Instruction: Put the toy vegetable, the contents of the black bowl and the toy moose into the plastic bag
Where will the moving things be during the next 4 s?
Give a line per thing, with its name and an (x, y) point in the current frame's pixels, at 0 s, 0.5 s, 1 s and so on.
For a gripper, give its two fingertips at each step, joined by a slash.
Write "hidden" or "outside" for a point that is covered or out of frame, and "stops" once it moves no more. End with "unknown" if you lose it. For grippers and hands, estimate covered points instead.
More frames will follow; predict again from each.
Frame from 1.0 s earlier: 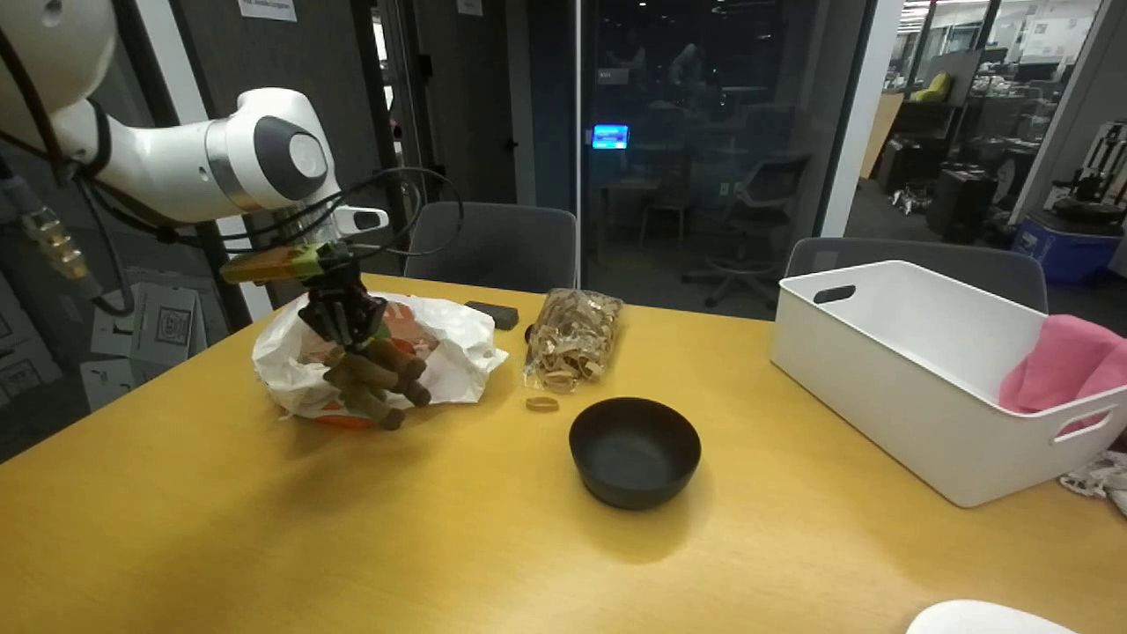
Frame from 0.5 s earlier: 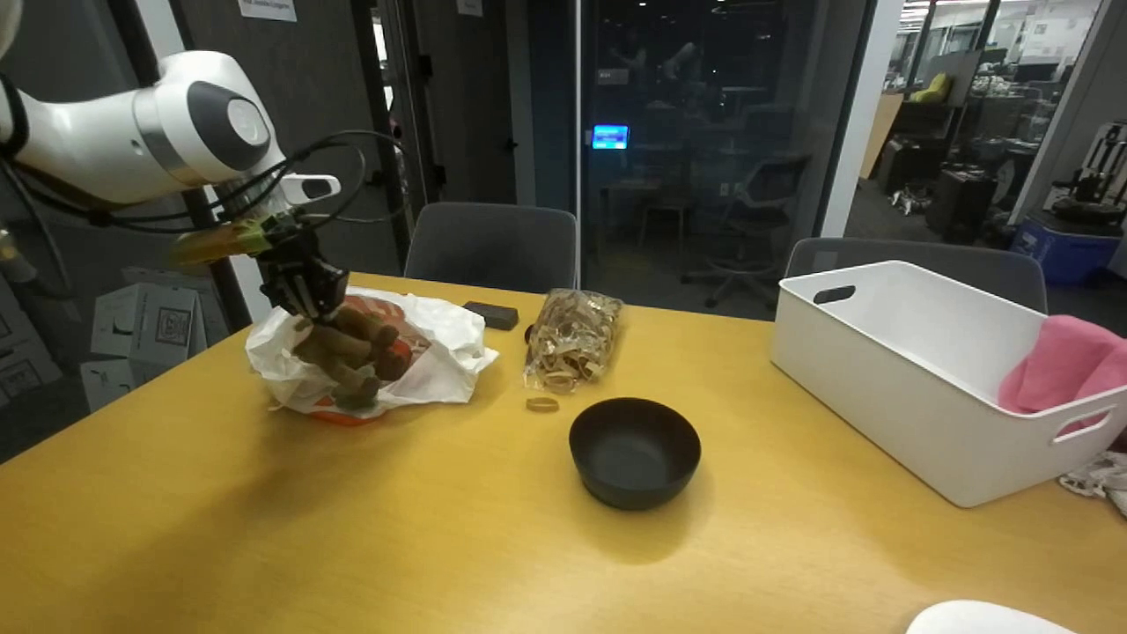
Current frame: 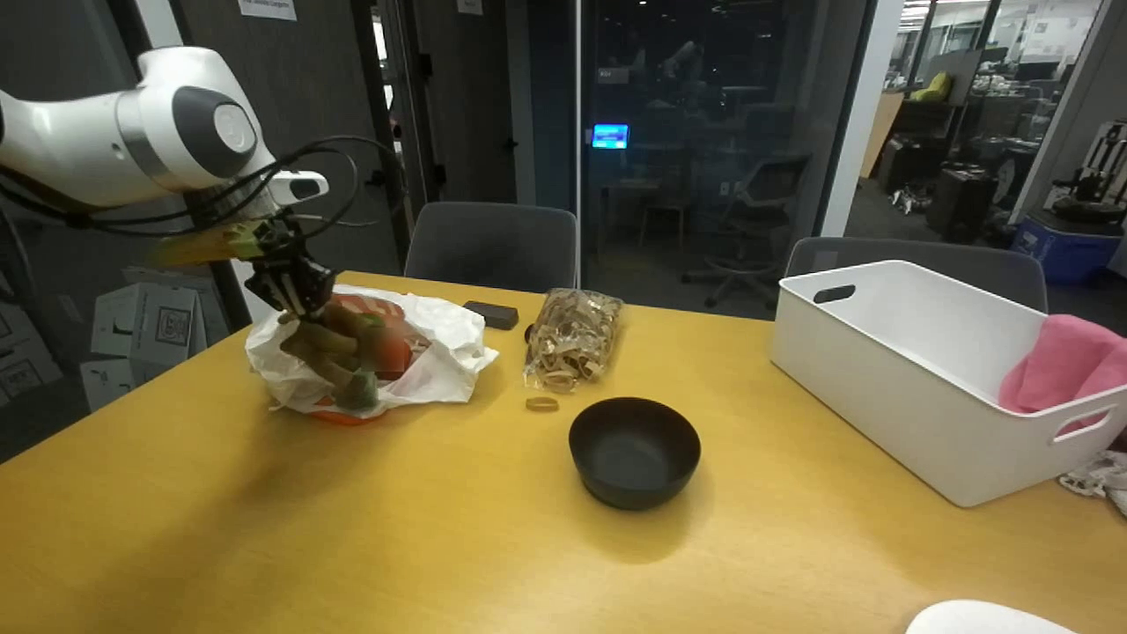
brown toy moose: (333, 342) (334, 347) (365, 349) (422, 348) (426, 356) (412, 360) stops
gripper: (321, 329)/(317, 329) (332, 333)/(328, 333) (344, 336)/(340, 336) (421, 329)/(417, 328) (419, 340)/(415, 339) (399, 349)/(395, 348) (406, 345)/(387, 342) (425, 347)/(383, 337) (379, 350)/(334, 337)

